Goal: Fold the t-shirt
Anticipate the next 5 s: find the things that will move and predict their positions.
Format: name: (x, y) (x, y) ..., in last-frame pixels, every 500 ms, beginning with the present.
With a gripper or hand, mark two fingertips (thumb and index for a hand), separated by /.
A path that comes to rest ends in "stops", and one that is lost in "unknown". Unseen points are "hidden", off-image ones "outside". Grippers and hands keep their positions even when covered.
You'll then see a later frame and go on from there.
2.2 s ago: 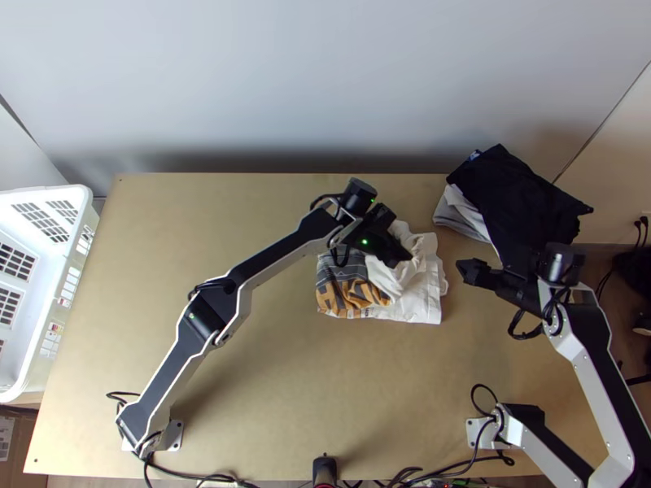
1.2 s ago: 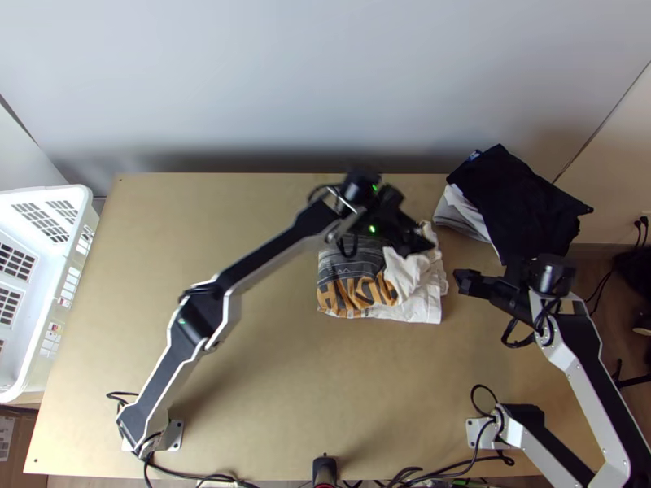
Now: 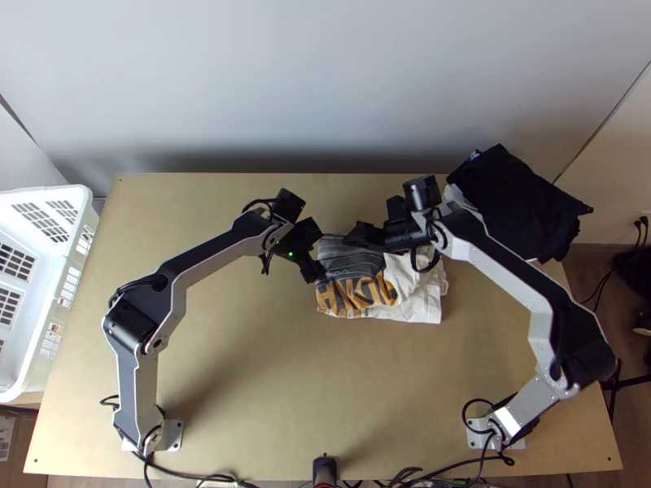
robot's left gripper: (310, 251)/(324, 276) (311, 247)/(324, 272) (312, 242)/(327, 267) (300, 242)/(317, 265) (289, 246)/(308, 266) (295, 252)/(314, 260) (298, 261)/(315, 266) (274, 249)/(293, 261) (252, 238)/(273, 251) (249, 233)/(271, 247) (248, 231)/(269, 245)
robot's right gripper: (340, 241)/(366, 247) (386, 267)/(412, 280) (407, 268)/(437, 277) (370, 248)/(402, 246) (402, 260)/(435, 263) (412, 249)/(446, 252) (386, 260)/(420, 255) (345, 304)/(371, 276) (305, 306)/(325, 273) (288, 316)/(304, 284) (301, 304)/(318, 274)

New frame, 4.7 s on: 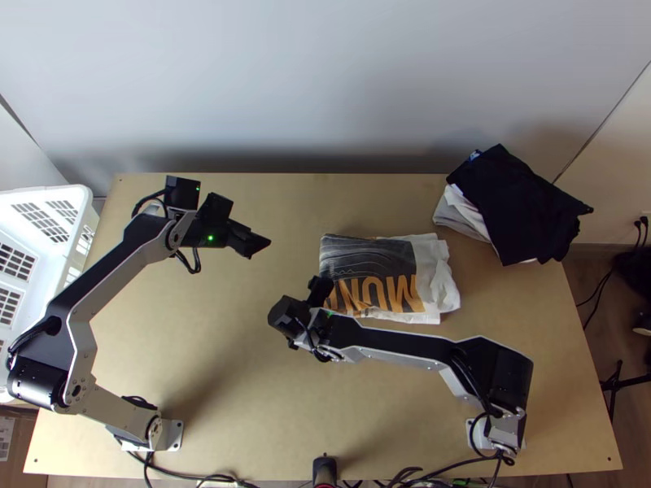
white t-shirt with gray and orange print: (387, 279) (387, 279) (387, 279) (386, 273) (371, 234) (435, 184) (528, 163) (598, 191) (628, 227) (603, 216) (578, 206)
robot's left gripper: (249, 233)/(270, 246) (247, 230)/(269, 244) (246, 226)/(267, 240) (245, 225)/(267, 239) (251, 227)/(273, 242) (257, 227)/(278, 242) (262, 226)/(284, 242) (264, 228)/(285, 244) (262, 227)/(283, 243) (255, 224)/(276, 239) (250, 224)/(272, 239)
robot's right gripper: (291, 313)/(307, 281) (310, 301)/(327, 272) (328, 287)/(345, 262) (336, 261)/(339, 258) (350, 205)/(354, 202) (422, 145)/(428, 143) (556, 112)/(563, 113) outside outside outside (561, 152)/(567, 152)

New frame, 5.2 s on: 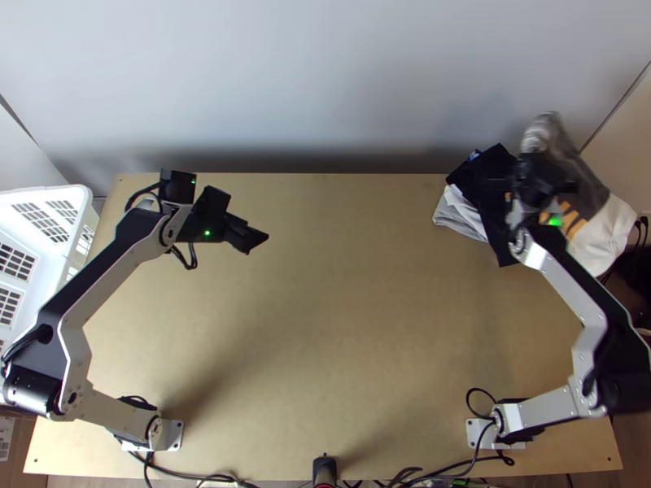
white t-shirt with gray and orange print: (568, 201) (543, 191) (522, 181) (527, 186) (526, 185) (524, 185) (521, 187) (519, 190) (517, 193) (517, 194) (522, 196)
robot's left gripper: (246, 226)/(268, 240) (236, 232)/(259, 246) (229, 235)/(253, 248) stops
robot's right gripper: (524, 155)/(529, 155) (472, 147)/(476, 147) (468, 149)/(472, 149) (466, 156)/(502, 153) (471, 135)/(511, 133) (452, 132)/(493, 126) (465, 146)/(504, 144) (475, 157)/(514, 160) (488, 155)/(515, 158) (501, 163)/(542, 166) (508, 198)/(543, 202)

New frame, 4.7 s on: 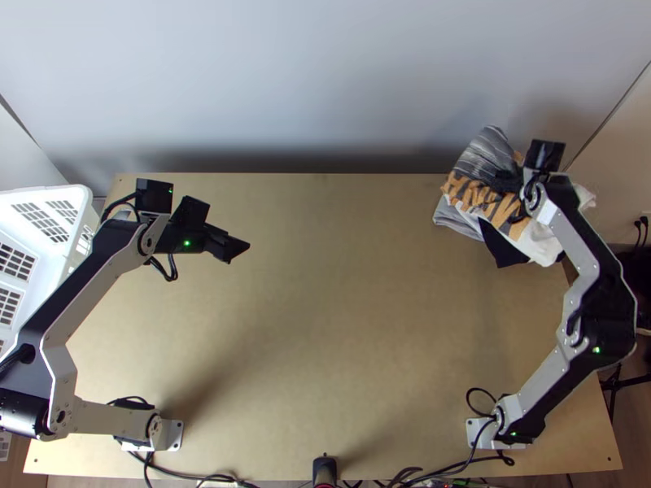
white t-shirt with gray and orange print: (518, 195) (525, 196) (519, 195) (517, 194) (503, 203) (508, 193) (510, 195) stops
robot's left gripper: (226, 236)/(249, 249) (225, 235)/(249, 248) (229, 236)/(252, 249) (227, 239)/(250, 252) (227, 238)/(250, 252) (225, 238)/(249, 252) (225, 238)/(248, 251) (220, 239)/(244, 252) (210, 245)/(234, 257) (215, 253)/(238, 266) (217, 253)/(240, 267)
robot's right gripper: (506, 178)/(545, 182) (507, 204)/(541, 208) (532, 149)/(574, 155) (531, 194)/(572, 205) (500, 230)/(536, 238) (507, 201)/(546, 208) (493, 163)/(535, 161) (461, 163)/(499, 156) (451, 179)/(485, 179) (455, 197)/(488, 196) (488, 141)/(528, 142)

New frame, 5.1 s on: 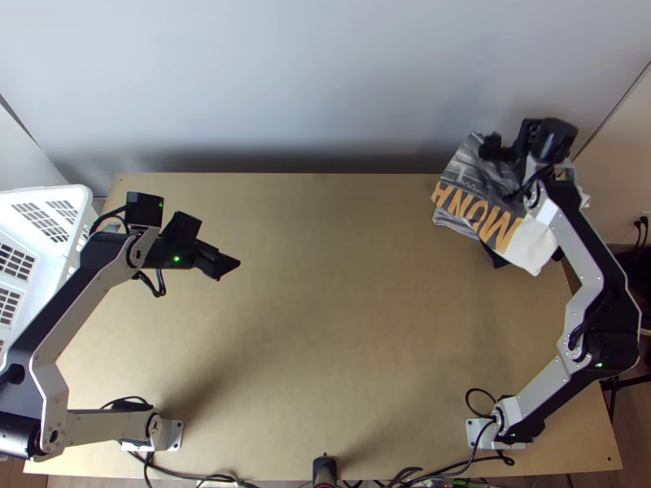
human hand: outside outside (446, 474)/(469, 447) (445, 473)/(473, 446) (454, 476)/(493, 454) outside outside outside outside outside outside
robot's left gripper: (217, 253)/(240, 267) (214, 254)/(237, 267) (211, 254)/(234, 267) (213, 257)/(236, 270) (213, 260)/(236, 274) (210, 258)/(234, 273) (184, 259)/(215, 278) (160, 278)/(197, 295) (156, 285)/(195, 301) (170, 298)/(205, 314) (166, 301)/(201, 314)
robot's right gripper: (490, 129)/(531, 130) (479, 121)/(517, 120) (470, 139)/(504, 139) (469, 154)/(502, 153) (484, 132)/(519, 134) (529, 106)/(573, 113) (522, 193)/(570, 200) (493, 257)/(538, 259) (485, 270)/(529, 271) (472, 293)/(513, 292) (469, 300)/(510, 298)

